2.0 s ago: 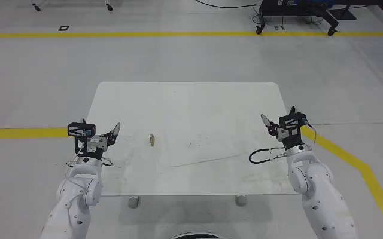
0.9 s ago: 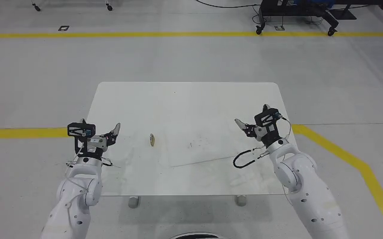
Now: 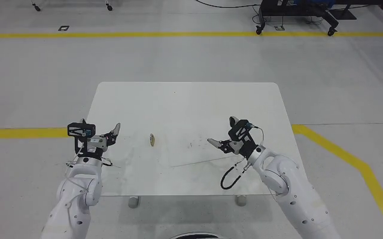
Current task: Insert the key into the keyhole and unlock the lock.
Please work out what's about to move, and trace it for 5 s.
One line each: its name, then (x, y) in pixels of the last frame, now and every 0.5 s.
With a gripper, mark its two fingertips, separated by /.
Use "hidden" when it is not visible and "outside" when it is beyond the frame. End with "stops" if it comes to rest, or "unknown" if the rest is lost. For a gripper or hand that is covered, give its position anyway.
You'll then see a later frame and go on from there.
small silver key: (191, 145) (191, 145) (191, 145) (191, 145) (191, 143) (196, 142) (196, 140) (196, 138) (197, 136) (198, 136) (205, 135)
robot's left gripper: (84, 120)/(123, 125) (84, 120)/(123, 125) (84, 120)/(123, 125) (84, 120)/(123, 125) (84, 120)/(123, 125) (84, 120)/(123, 125) (86, 117)/(125, 124) (138, 111)/(167, 135) (156, 106)/(179, 130) (162, 107)/(183, 130) (164, 99)/(188, 121)
robot's right gripper: (207, 142)/(232, 118) (194, 154)/(215, 127) (185, 153)/(195, 140) (187, 146)/(194, 139) (192, 142)/(192, 142) (197, 140)/(197, 140) (198, 139)/(198, 138) (196, 136)/(196, 136) (198, 135)/(198, 135) (199, 134)/(200, 134) (209, 134)/(210, 134)

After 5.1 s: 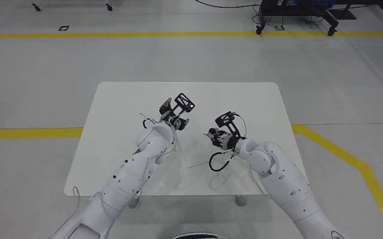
small silver key: (206, 135) (204, 129) (199, 129) (191, 127) (192, 127) (194, 124) (194, 124) stops
robot's left gripper: (166, 99)/(190, 122) (155, 96)/(185, 112) (162, 107)/(177, 117) (183, 115)/(186, 117) (193, 120)/(195, 121) (193, 122)/(194, 123) (193, 123)/(193, 123) (194, 123)/(194, 123) (190, 123)/(191, 123) (160, 119)/(161, 124) (146, 112)/(153, 121)
robot's right gripper: (208, 134)/(208, 133) (207, 128)/(208, 128) (202, 128)/(202, 128) (195, 126)/(195, 126) (195, 125)/(195, 125) (196, 122)/(197, 122) (197, 123)/(197, 123) (196, 124)/(196, 123) (195, 126)/(195, 126) (198, 122)/(198, 122) (198, 122)/(198, 122)

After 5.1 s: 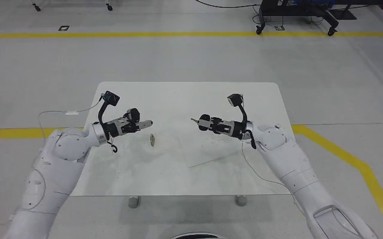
small silver key: (195, 121) (195, 121) (195, 121) (195, 121) (195, 121) (195, 121) (195, 121) (195, 119) (192, 115) (189, 112) (189, 111)
brass padlock: (152, 140) (152, 140) (152, 140) (153, 134) (155, 134) (155, 133) (157, 121) (166, 123) (170, 118) (171, 111) (174, 109)
robot's left gripper: (139, 114)/(152, 124) (139, 130)/(162, 144) (152, 138)/(158, 141) (153, 132)/(153, 133) (150, 130)/(157, 133) (151, 131)/(157, 134) (155, 119)/(156, 119) (165, 118)/(165, 118) (169, 108)/(169, 108) (170, 106)/(170, 106) (174, 104)/(174, 103)
robot's right gripper: (198, 122)/(198, 122) (198, 122)/(198, 122) (198, 122)/(198, 122) (198, 122)/(198, 122) (198, 122)/(198, 122) (198, 122)/(198, 122) (198, 122)/(198, 122) (198, 122)/(198, 122) (195, 112)/(195, 112) (192, 113)/(192, 113) (192, 113)/(192, 113)

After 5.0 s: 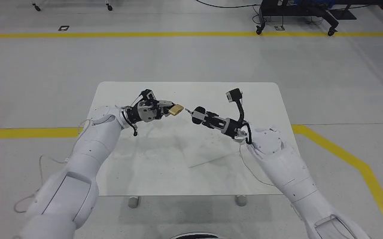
small silver key: (189, 111) (195, 107) (201, 104) (208, 105) (202, 114) (196, 121) (196, 122) (193, 124) stops
brass padlock: (174, 109) (176, 107) (178, 107) (183, 111) (184, 114) (184, 113) (184, 117) (185, 118) stops
robot's left gripper: (174, 104)/(174, 103) (177, 102)/(177, 102) (178, 102)/(177, 102) (182, 107)/(182, 107) (184, 110)/(183, 109) (183, 109)/(183, 109) (184, 112)/(184, 112) (184, 113)/(184, 113) (184, 114)/(184, 113) stops
robot's right gripper: (192, 113)/(192, 113) (203, 106)/(203, 106) (205, 105)/(205, 105) (210, 107)/(210, 106) (205, 115)/(205, 115) (198, 122)/(198, 122) (198, 123)/(199, 123) (196, 126)/(196, 126) stops

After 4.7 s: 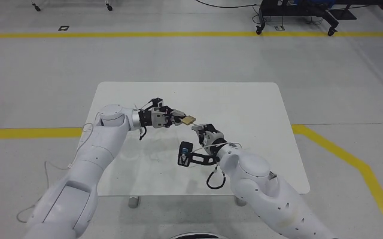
small silver key: (195, 125) (194, 126) (194, 126) (193, 125) (194, 121) (191, 112) (190, 112) (190, 119) (190, 124) stops
brass padlock: (186, 119) (186, 121) (187, 121) (187, 121) (187, 118) (184, 109) (182, 109) (182, 115) (183, 119) stops
robot's left gripper: (186, 115)/(186, 115) (186, 116)/(186, 116) (187, 117)/(187, 117) (187, 117)/(187, 117) (186, 116)/(186, 116) (180, 103)/(179, 103) (180, 104)/(180, 103) (179, 111)/(179, 111) stops
robot's right gripper: (196, 126)/(196, 125) (196, 127)/(196, 126) (195, 126)/(195, 126) (194, 125)/(194, 125) (192, 132)/(197, 114) (196, 133)/(224, 101) (193, 149)/(209, 113) (192, 133)/(196, 125) (194, 129)/(194, 128) stops

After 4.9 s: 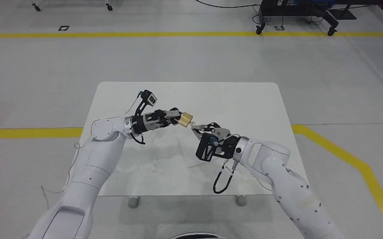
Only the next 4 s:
small silver key: (191, 123) (192, 124) (193, 124) (193, 124) (194, 124) (188, 129) (185, 143) (193, 146) (189, 143)
brass padlock: (184, 118) (185, 119) (186, 119) (186, 119) (186, 120) (182, 123) (183, 134) (191, 138) (190, 136)
robot's left gripper: (181, 113)/(181, 113) (182, 113)/(182, 113) (183, 114)/(183, 114) (183, 114)/(183, 114) (182, 114)/(182, 113) (181, 113)/(181, 113) (187, 124)/(187, 124) (196, 128)/(196, 128) (184, 111)/(194, 107)
robot's right gripper: (192, 128)/(192, 127) (194, 133)/(199, 120) (193, 130)/(197, 120) (194, 125)/(194, 125) (195, 126)/(195, 125) (196, 128)/(197, 124) (221, 132)/(242, 99) stops

